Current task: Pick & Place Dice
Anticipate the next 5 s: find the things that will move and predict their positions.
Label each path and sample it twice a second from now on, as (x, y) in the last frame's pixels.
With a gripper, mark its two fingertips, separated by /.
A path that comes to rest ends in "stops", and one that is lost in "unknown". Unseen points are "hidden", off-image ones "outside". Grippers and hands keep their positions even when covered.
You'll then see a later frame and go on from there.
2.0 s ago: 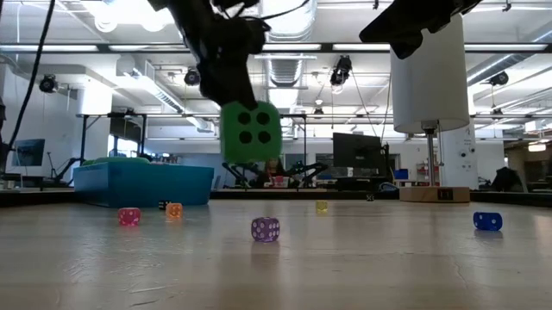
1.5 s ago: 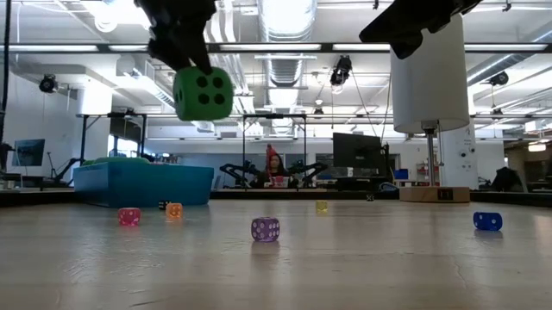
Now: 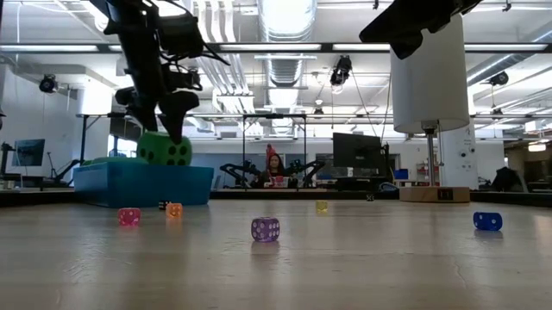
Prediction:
large green die: (164, 154) (165, 160) (164, 161) (162, 163) (162, 174) (161, 182) (161, 182) (161, 182) (161, 182) hidden hidden
robot's left gripper: (157, 137)/(178, 143) (159, 143)/(178, 151) (158, 143)/(179, 151) (154, 144)/(175, 153) (153, 142)/(174, 152) (158, 142)/(179, 148) (175, 130)/(190, 123) (172, 154)/(190, 146) (168, 184)/(189, 188) (162, 192)/(184, 199) (160, 200)/(175, 204)

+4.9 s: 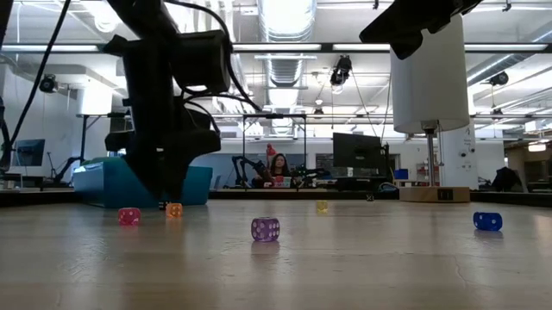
small black die: (164, 205) (164, 205) (164, 205) (171, 199) (187, 175) (191, 144) (179, 124) (169, 123) (161, 134) (157, 143) (151, 152)
robot's left gripper: (160, 199)/(177, 204) (164, 203)/(176, 206) (166, 206)/(172, 208) (167, 206)/(172, 207) (197, 181)/(202, 181) (196, 135)/(201, 135) (183, 115)/(187, 114) (174, 122)/(178, 122) (163, 129)/(167, 130) (160, 149)/(165, 150) (156, 150)/(165, 152)

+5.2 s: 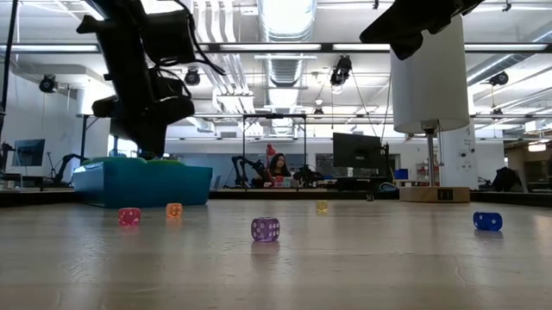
robot's left gripper: (151, 154)/(161, 156) (143, 158)/(157, 162) (167, 152)/(179, 150) (174, 138)/(180, 131) (171, 179)/(175, 176) (175, 191)/(181, 189) (179, 203)/(184, 204) (180, 204)/(186, 205) stops

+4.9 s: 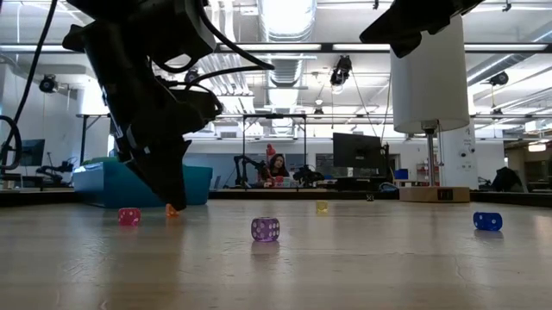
small orange die: (174, 210) (174, 210) (173, 210) (173, 198) (173, 148) (165, 144) (160, 153) (151, 155) stops
robot's left gripper: (178, 208)/(183, 209) (178, 208)/(184, 209) (175, 217)/(179, 219) (176, 206)/(178, 206) (177, 139)/(180, 140) (166, 149)/(170, 150) (162, 155)/(167, 156) (152, 156)/(163, 159) (143, 157)/(156, 162) (147, 158)/(161, 163) (148, 158)/(160, 163)

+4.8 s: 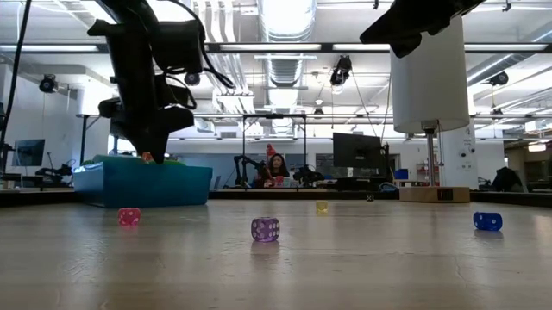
robot's left gripper: (147, 158)/(160, 164) (149, 157)/(160, 162) (160, 147)/(172, 150) (167, 128)/(167, 129) (158, 144)/(138, 138) (145, 176)/(120, 172) (140, 181)/(117, 178) (144, 205)/(122, 207) (144, 207)/(121, 209) (142, 226)/(121, 230) (139, 225)/(124, 228)

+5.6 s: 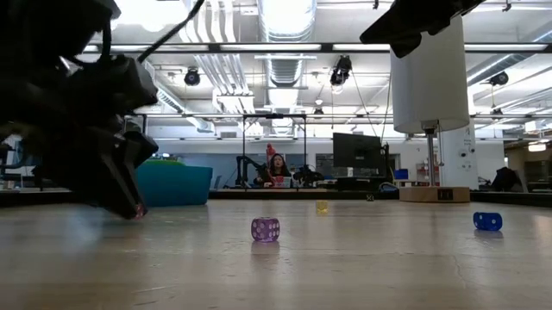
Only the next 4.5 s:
small pink die: (135, 211) (167, 128) (166, 124) (161, 141) (155, 146) (147, 149) (140, 153) (144, 149) (141, 154) (139, 157)
robot's left gripper: (141, 216)/(135, 216) (179, 125)/(177, 124) (171, 125)/(174, 124) (165, 146)/(169, 145) (159, 149)/(165, 149) (155, 150)/(166, 150) (139, 156)/(153, 158) (146, 152)/(159, 154) (143, 156)/(154, 158) (140, 158)/(152, 161)

